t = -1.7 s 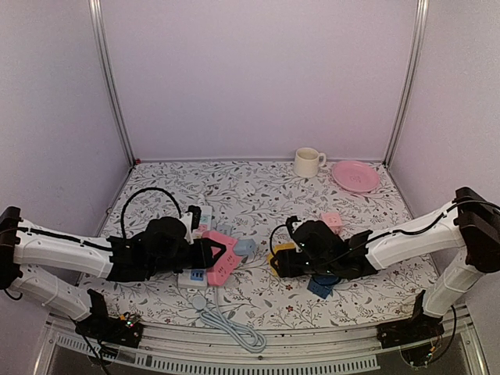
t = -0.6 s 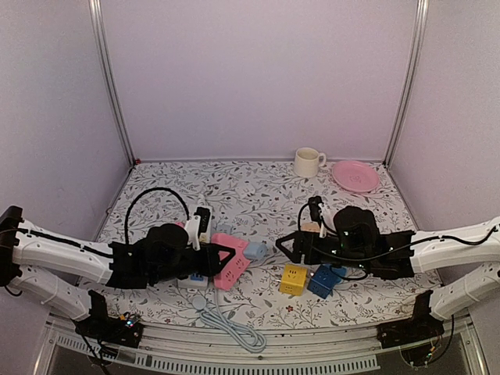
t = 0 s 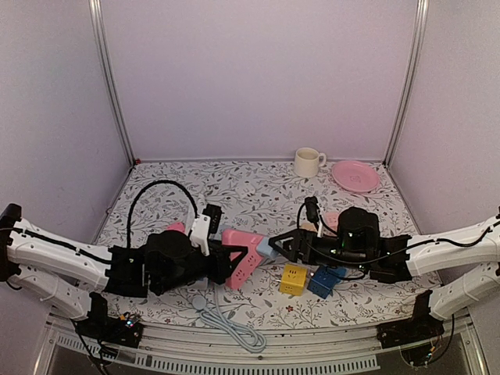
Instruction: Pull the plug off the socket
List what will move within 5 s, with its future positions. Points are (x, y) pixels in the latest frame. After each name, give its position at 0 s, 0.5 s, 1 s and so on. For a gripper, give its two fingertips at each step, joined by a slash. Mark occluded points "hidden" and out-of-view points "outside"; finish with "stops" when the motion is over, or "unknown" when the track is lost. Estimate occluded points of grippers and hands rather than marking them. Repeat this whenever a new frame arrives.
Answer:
pink triangular socket: (241, 256) (247, 254) (248, 253) (250, 252) (251, 256) (253, 258) (260, 256) (264, 255) (268, 256) (271, 252) (267, 253)
light blue plug: (268, 248) (275, 246) (275, 246) (276, 245) (277, 247) (280, 250) (286, 248) (291, 248) (296, 249) stops
robot's left gripper: (238, 247)/(246, 250) (246, 246)/(255, 250) (243, 245)/(254, 250) (246, 246)/(257, 251) (245, 249)/(256, 253) (248, 251)/(258, 254) (254, 249)/(264, 252) (259, 250)/(270, 252) (263, 250)/(274, 254) (265, 246)/(275, 249) (268, 247)/(279, 250)
robot's right gripper: (270, 241)/(283, 245) (265, 246)/(274, 250) (274, 244)/(280, 249) (276, 242)/(279, 246) (277, 244)/(281, 247) (282, 244)/(285, 249) (287, 243)/(290, 247) (293, 242)/(296, 247) (298, 244)/(301, 248) stops

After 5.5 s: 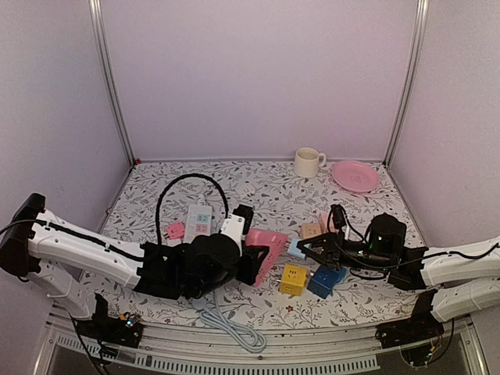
pink triangular socket: (262, 253) (245, 255) (242, 257) (256, 255) (257, 255) (255, 257) (240, 254) (233, 252) (234, 253) (255, 259) (260, 261)
light blue plug: (298, 248) (315, 243) (336, 241) (356, 253) (361, 261) stops
robot's left gripper: (255, 245)/(264, 248) (223, 245)/(232, 248) (242, 251)/(251, 253) (254, 248)/(262, 250) (255, 248)/(263, 250) (246, 247)/(261, 250) (239, 242)/(258, 246) (236, 239)/(255, 242) (237, 242)/(261, 247) (239, 245)/(266, 251) (221, 232)/(250, 236)
robot's right gripper: (300, 243)/(302, 247) (310, 238)/(312, 241) (339, 235)/(343, 239) (351, 247)/(357, 250) (352, 253)/(361, 258) (351, 251)/(362, 257) (351, 247)/(365, 254) (354, 242)/(368, 250) (356, 240)/(370, 247) (356, 240)/(370, 247) (351, 234)/(376, 244)

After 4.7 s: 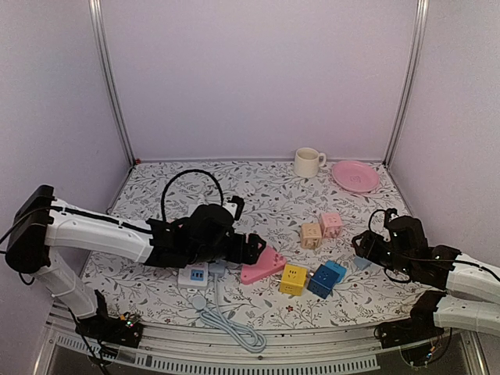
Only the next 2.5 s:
robot's left gripper: (236, 240)/(265, 245) (200, 227)/(229, 228) (146, 207)/(170, 198) (124, 210)/(147, 204) (112, 205)/(139, 203) (116, 207)/(143, 209)
robot's right gripper: (354, 239)/(372, 248) (353, 229)/(379, 238) (386, 198)/(409, 212) (397, 193)/(421, 202) (384, 193)/(411, 196) (385, 192)/(411, 195)

